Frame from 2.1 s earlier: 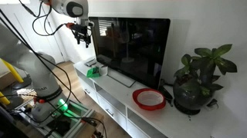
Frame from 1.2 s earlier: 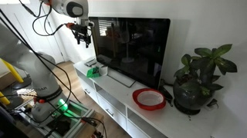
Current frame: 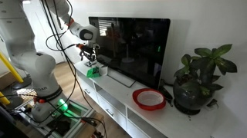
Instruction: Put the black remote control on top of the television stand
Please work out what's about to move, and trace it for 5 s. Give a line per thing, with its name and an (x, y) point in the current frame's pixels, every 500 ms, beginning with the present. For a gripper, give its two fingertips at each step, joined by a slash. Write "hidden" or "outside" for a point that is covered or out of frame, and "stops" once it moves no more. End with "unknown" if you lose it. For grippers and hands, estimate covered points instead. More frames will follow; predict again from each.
gripper: (90, 64)/(82, 61) (90, 66)/(83, 62) (92, 69)/(85, 65) (94, 72)/(87, 69) (95, 73)/(89, 69) (95, 73)/(90, 70) (95, 74)/(91, 71) (94, 74)/(91, 72) (93, 73)/(92, 72) (93, 72)/(92, 72) (91, 70)/(89, 69)

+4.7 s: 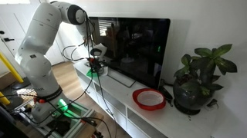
gripper: (93, 72)/(91, 71) (89, 70)/(88, 69) (87, 73)/(86, 72) (90, 77)/(89, 76) (95, 80)/(94, 79) (99, 85)/(99, 83) (100, 86)/(100, 84) (102, 85)/(102, 84) (106, 85)/(106, 83) (108, 87)/(108, 84) (109, 90)/(109, 83)

